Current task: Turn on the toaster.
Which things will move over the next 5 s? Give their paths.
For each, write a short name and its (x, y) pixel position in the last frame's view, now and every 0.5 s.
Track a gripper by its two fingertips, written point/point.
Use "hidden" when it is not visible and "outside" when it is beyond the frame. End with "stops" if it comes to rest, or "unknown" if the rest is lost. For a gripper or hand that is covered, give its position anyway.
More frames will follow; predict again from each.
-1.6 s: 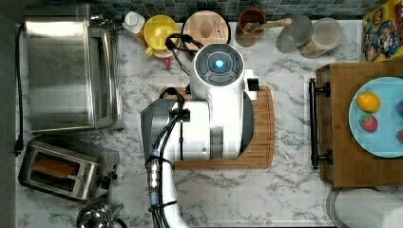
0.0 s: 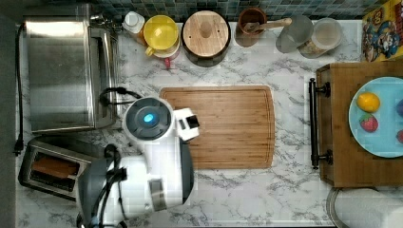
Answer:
gripper: (164, 147)/(158, 144) (131, 161)/(125, 159) (123, 179)/(117, 178) (115, 178)/(110, 177) (109, 183)/(104, 182) (110, 183)/(104, 181) (109, 184)/(104, 182) (111, 182)/(106, 180) (112, 180)/(107, 178) (114, 179)/(109, 177) (115, 178)/(110, 177)

